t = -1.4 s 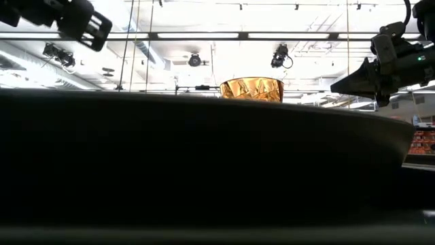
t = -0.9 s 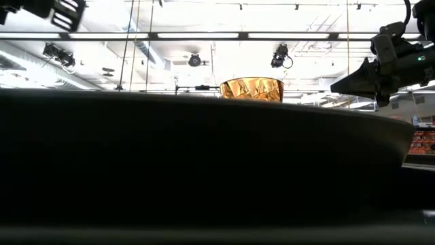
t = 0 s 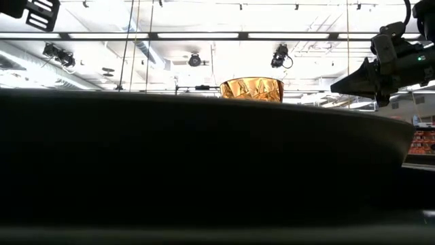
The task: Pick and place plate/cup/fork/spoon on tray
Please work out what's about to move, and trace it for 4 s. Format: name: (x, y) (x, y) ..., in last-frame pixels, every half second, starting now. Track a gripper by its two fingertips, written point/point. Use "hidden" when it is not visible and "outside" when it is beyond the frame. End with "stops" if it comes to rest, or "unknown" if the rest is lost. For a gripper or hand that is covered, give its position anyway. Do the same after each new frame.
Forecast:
left gripper: (60, 4)/(52, 31) (52, 1)/(46, 24) (52, 1)/(47, 24) outside (67, 29)/(61, 60) (69, 29)/(64, 59) stops

